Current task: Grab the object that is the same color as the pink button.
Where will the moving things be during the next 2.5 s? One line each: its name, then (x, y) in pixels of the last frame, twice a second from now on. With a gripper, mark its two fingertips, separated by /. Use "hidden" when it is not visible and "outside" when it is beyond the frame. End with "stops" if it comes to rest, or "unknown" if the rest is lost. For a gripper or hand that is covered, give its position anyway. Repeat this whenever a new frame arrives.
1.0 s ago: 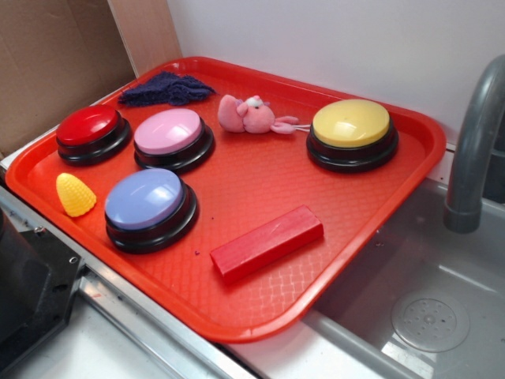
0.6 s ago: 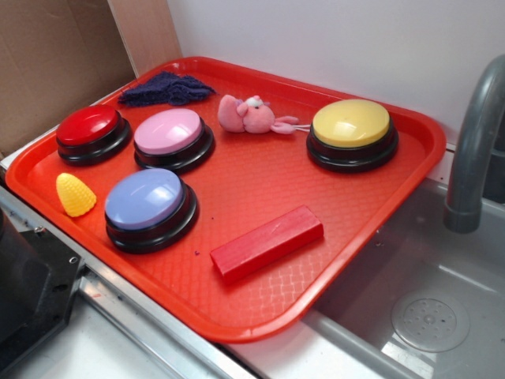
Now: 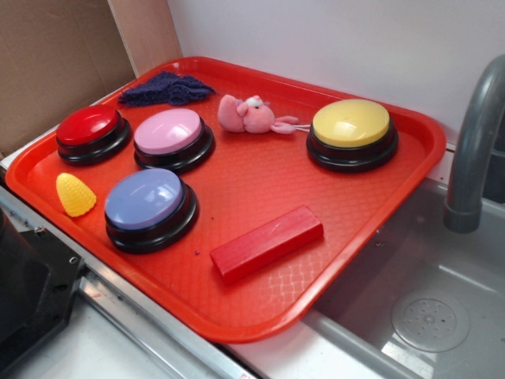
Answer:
pink plush bunny: (253, 116) (253, 116) (253, 116) (249, 110) (238, 87) (228, 69)
robot's right gripper: outside (225, 30)/(238, 63) (242, 88)/(246, 127) (244, 120)/(248, 156) (242, 122)/(247, 141) (218, 67)/(228, 82)

